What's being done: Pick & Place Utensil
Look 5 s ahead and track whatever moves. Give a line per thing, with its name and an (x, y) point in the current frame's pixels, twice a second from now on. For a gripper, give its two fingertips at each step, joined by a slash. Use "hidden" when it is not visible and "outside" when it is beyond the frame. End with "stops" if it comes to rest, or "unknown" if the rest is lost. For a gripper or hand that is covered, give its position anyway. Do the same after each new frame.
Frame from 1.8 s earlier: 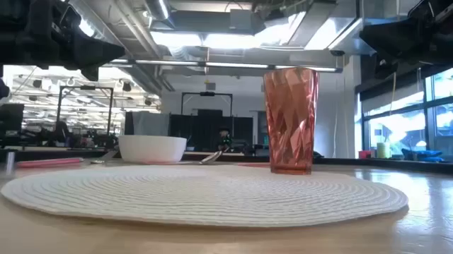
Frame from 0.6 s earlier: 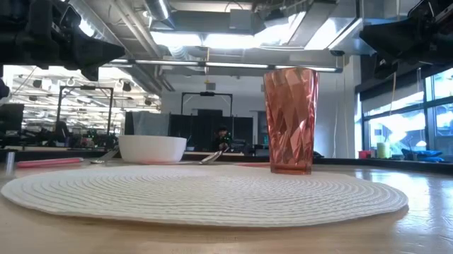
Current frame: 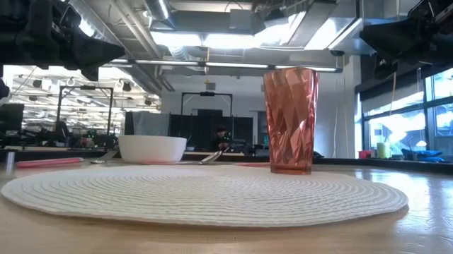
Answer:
robot's left gripper: (124, 52)/(124, 52) (124, 52)/(124, 52) (124, 52)/(124, 52) (124, 52)/(124, 52) (124, 52)/(124, 51) (123, 29)/(123, 29) (126, 75)/(126, 75) (127, 71)/(127, 71) (159, 59)/(159, 59) (169, 104)/(170, 104) (156, 125)/(158, 127)
robot's right gripper: (365, 30)/(362, 34) (365, 30)/(362, 34) (365, 30)/(362, 34) (365, 30)/(362, 34) (365, 30)/(362, 34) (365, 30)/(362, 34) (365, 30)/(362, 34) (366, 29)/(363, 33) (363, 35)/(360, 39) (360, 53)/(358, 56) (360, 54)/(358, 57)

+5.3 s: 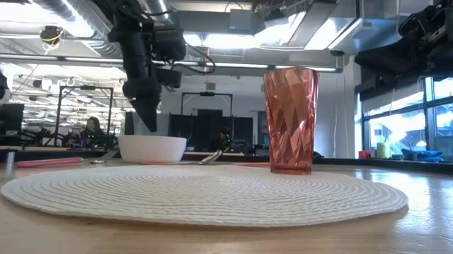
white bowl: (152, 149) (152, 149) (153, 150) (159, 132) (179, 123) (204, 140) (221, 149) stops
robot's left gripper: (155, 132)/(153, 133) (152, 141)/(150, 143) (153, 144)/(153, 145) (159, 124)/(159, 124) (153, 104)/(153, 104) (168, 130)/(168, 130) (178, 134)/(178, 134) (181, 132)/(170, 131) (204, 6)/(196, 2) (192, 27)/(192, 27) (167, 52)/(167, 52)

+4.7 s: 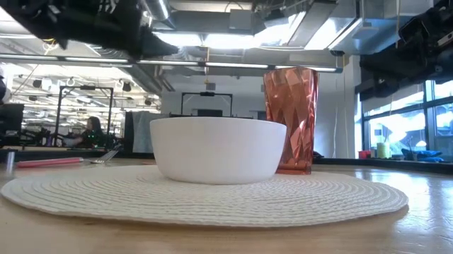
robot's left gripper: (176, 50)/(176, 50) (165, 54)/(165, 54) (141, 24)/(141, 24) (135, 34)/(135, 34) (137, 39)/(137, 39) (137, 37)/(137, 37) (137, 38)/(137, 38) stops
robot's right gripper: (366, 61)/(362, 64) (366, 62)/(362, 65) (365, 62)/(362, 65) (365, 62)/(362, 65) (355, 69)/(355, 70) (329, 29)/(328, 31) (301, 20)/(291, 29) (312, 56)/(297, 65) (302, 52)/(289, 60) (303, 59)/(292, 65) (305, 88)/(297, 90)

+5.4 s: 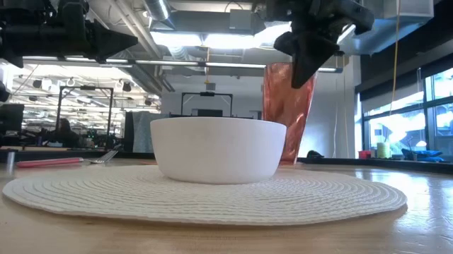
pink faceted tumbler: (285, 113) (311, 108) (316, 114) (318, 121) stops
robot's right gripper: (297, 83)/(296, 83) (318, 78)/(317, 78) (326, 88)/(325, 88) (326, 92)/(323, 93) (333, 85)/(324, 89) outside outside outside (374, 27)/(374, 28) (374, 27)/(373, 27) (368, 43)/(367, 44)

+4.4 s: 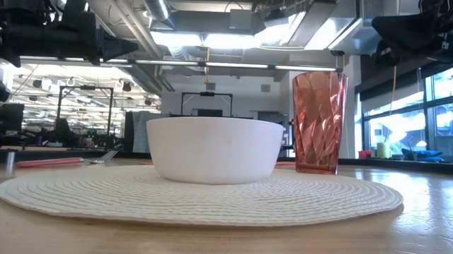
robot's left gripper: (138, 47)/(138, 47) (137, 47)/(138, 47) (138, 52)/(138, 52) (136, 60)/(136, 60) (136, 57)/(136, 57) (139, 59)/(139, 59) (139, 61)/(139, 61) (139, 62)/(139, 62) (141, 70)/(141, 70) stops
robot's right gripper: (375, 25)/(374, 25) (368, 43)/(367, 44) (368, 45)/(367, 46) (367, 50)/(366, 50) (344, 44)/(344, 44) (312, 80)/(313, 80) (284, 110)/(284, 110) (256, 108)/(251, 108) (257, 136)/(247, 135) (256, 152)/(246, 151) (255, 163)/(246, 161)

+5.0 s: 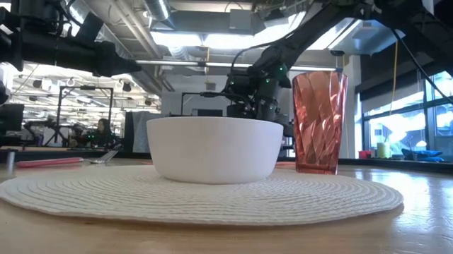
pink straw: (269, 164) (264, 156) (255, 130) (276, 41) (300, 22) (302, 46) (303, 71) (301, 82) (299, 91) stops
robot's right gripper: (255, 163)/(246, 161) (252, 166)/(251, 166) (235, 124)/(235, 124) outside outside outside (287, 23)/(287, 23) (280, 47)/(279, 49) (302, 5)/(300, 10) (316, 38)/(316, 38) (328, 42)/(328, 42)

